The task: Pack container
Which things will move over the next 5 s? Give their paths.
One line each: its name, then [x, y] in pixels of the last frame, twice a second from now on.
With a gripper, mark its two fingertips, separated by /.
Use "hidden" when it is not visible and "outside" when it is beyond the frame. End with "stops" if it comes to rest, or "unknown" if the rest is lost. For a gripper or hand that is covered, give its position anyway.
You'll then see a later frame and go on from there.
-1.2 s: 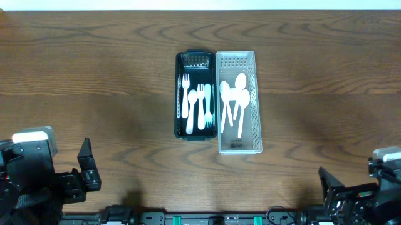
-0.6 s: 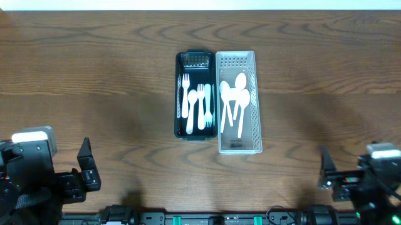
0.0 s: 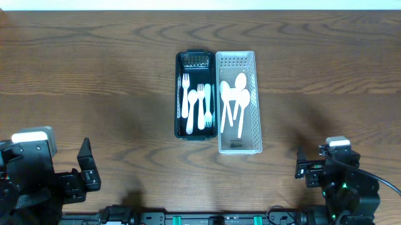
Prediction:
robot's left gripper: [30, 147]/[87, 141] [30, 147]/[87, 141] [30, 147]/[87, 141] [30, 147]/[87, 141] [30, 147]/[87, 141] [30, 147]/[87, 141] [30, 147]/[87, 141] [68, 108]/[114, 107] [106, 133]/[141, 134] [112, 141]/[145, 142] [113, 138]/[145, 139]
robot's right gripper: [298, 147]/[335, 144] [293, 151]/[328, 147] [291, 153]/[325, 150] [289, 154]/[323, 151] stops

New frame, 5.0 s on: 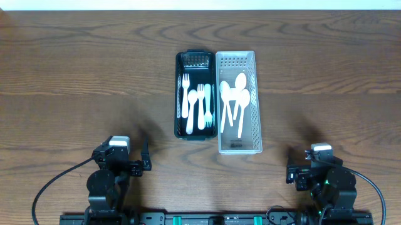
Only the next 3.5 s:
robot's right gripper: [289, 156]/[322, 153] [289, 156]/[322, 153] [289, 156]/[322, 153] [291, 149]/[326, 146] [291, 134]/[326, 132] stops

